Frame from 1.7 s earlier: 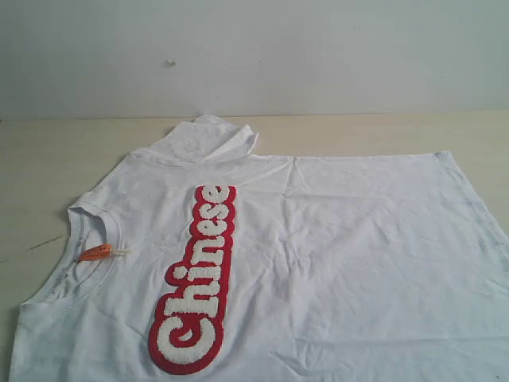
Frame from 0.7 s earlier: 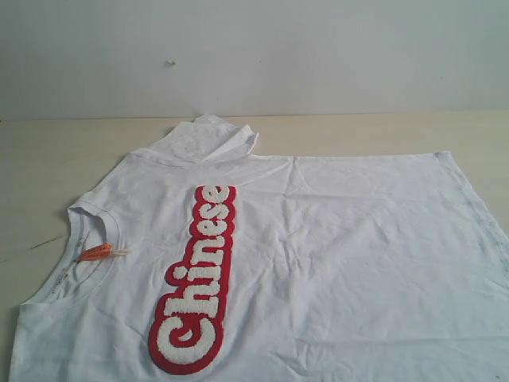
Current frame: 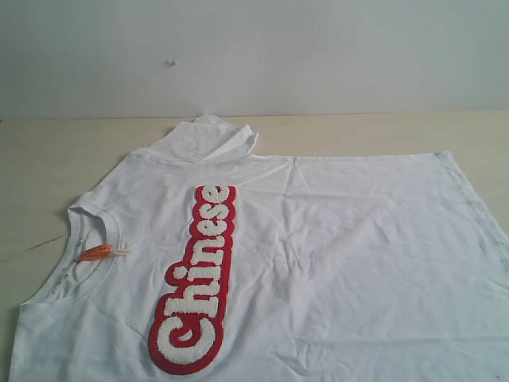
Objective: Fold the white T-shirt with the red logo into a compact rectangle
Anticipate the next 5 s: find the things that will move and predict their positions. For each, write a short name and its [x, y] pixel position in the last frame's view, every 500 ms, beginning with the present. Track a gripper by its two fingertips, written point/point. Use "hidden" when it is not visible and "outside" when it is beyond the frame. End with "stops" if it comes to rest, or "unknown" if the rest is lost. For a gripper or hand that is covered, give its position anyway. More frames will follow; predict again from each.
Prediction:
robot's left gripper: outside outside outside outside [37, 134]/[37, 135] [81, 158]/[64, 233] [90, 176]/[69, 261] [99, 185]/[64, 254] [100, 209]/[67, 269] [116, 227]/[91, 283] [117, 233]/[94, 288]
robot's right gripper: outside outside outside outside [461, 68]/[461, 68] [465, 188]/[454, 127] [470, 228]/[445, 149] [472, 269]/[438, 203] [452, 269]/[423, 205] [450, 268]/[423, 206] [462, 293]/[433, 235]

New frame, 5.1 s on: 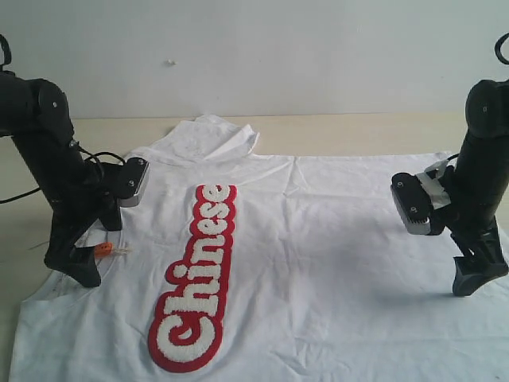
robot's left gripper: [117, 232]/[95, 287] [118, 231]/[96, 286] [118, 229]/[97, 284] [119, 229]/[98, 284] [119, 229]/[99, 284] [119, 229]/[99, 284] [119, 229]/[102, 283] [117, 249]/[116, 253] [114, 247]/[99, 296] [110, 248]/[95, 299] [104, 237]/[95, 289]
robot's right gripper: [460, 293]/[432, 236] [492, 291]/[474, 235] [480, 284]/[457, 228] [490, 285]/[460, 227] [479, 291]/[456, 236] [471, 266]/[465, 252] [469, 260]/[468, 258] [469, 260]/[468, 258] [469, 260]/[468, 258] [468, 259]/[468, 257] [466, 257]/[466, 255]

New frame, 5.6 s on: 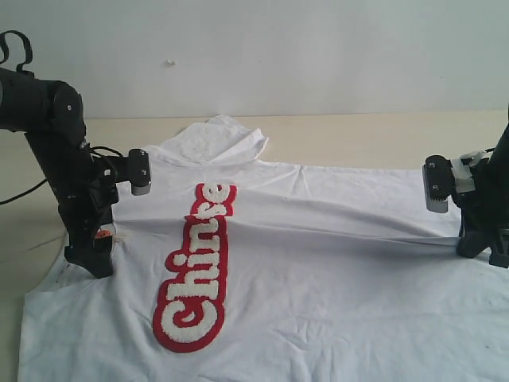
white T-shirt with red logo: [266, 264] [261, 265] [248, 252] [224, 190] [230, 164] [227, 210] [231, 255] [237, 318] [239, 309] [239, 298] [239, 296]
robot's left gripper: [101, 236]/[100, 286] [93, 261]/[93, 265] [73, 217]/[73, 220] outside outside outside outside outside outside outside/[0, 240] [26, 222]/[38, 242]
robot's right gripper: [466, 256]/[465, 254] [464, 256]/[464, 254] [466, 219]/[466, 217] outside outside outside outside outside [495, 251]/[494, 248] [424, 230]/[425, 228] [415, 224]/[416, 219]

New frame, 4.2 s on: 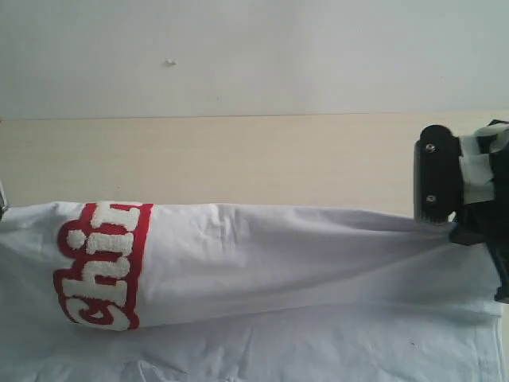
white T-shirt with red logo: [239, 298] [239, 297] [239, 296] [239, 294] [239, 294] [239, 294] [239, 294] [239, 294] [240, 295] [241, 295] [248, 292]
robot's left gripper: outside [16, 235]/[18, 238] [32, 223]/[49, 246] [5, 184]/[30, 200] outside outside outside/[25, 365] outside outside outside [118, 328]/[119, 325]
robot's right gripper: [461, 237]/[461, 235] [415, 228]/[416, 226] [416, 221]/[424, 202] [414, 238]/[440, 191] [371, 193]/[420, 168] [383, 201]/[435, 182] [372, 215]/[422, 197] [365, 218]/[415, 201] [361, 218]/[410, 201] stops

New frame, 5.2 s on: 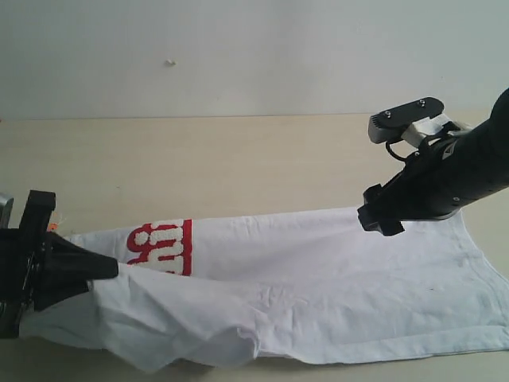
robot's left gripper: [118, 277]/[121, 269] [105, 265]/[121, 226] [109, 231]/[124, 201] [94, 286]/[94, 286] [123, 322]/[124, 322] [149, 223]/[160, 218] [40, 199]/[67, 193] outside/[39, 258] outside/[41, 281] [47, 311]/[80, 289] [79, 316]/[96, 304]
robot's right gripper: [362, 224]/[411, 206] [363, 229]/[412, 210] [365, 235]/[412, 215] [366, 239]/[413, 219] [366, 241]/[413, 221] [365, 243]/[412, 224] [364, 244]/[412, 225] [361, 252]/[409, 234] [360, 254]/[407, 236] stops

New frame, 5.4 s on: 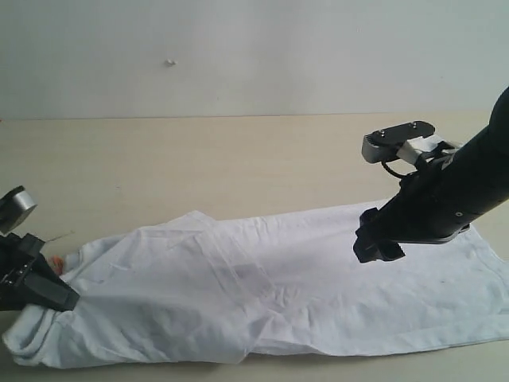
white T-shirt with red logo: [254, 286] [211, 253] [248, 265] [285, 278] [285, 278] [289, 278] stops
robot's left gripper: [73, 310]/[79, 306] [23, 168]/[26, 159] [252, 194]/[266, 184] [234, 205]/[275, 188] [246, 262]/[260, 264] [272, 312]/[287, 315] [271, 291]/[303, 296] [228, 205]/[243, 204] [211, 219]/[226, 219] [114, 213]/[115, 213] [72, 237]/[73, 237]
robot's right gripper: [358, 255]/[405, 238] [352, 254]/[398, 238] [349, 207]/[399, 192] [349, 209]/[399, 193] [336, 245]/[348, 240] [354, 245]/[357, 243] [363, 230]/[367, 229] [365, 177]/[370, 176] [356, 191]/[361, 190] [355, 204]/[359, 203] [354, 273]/[358, 271]

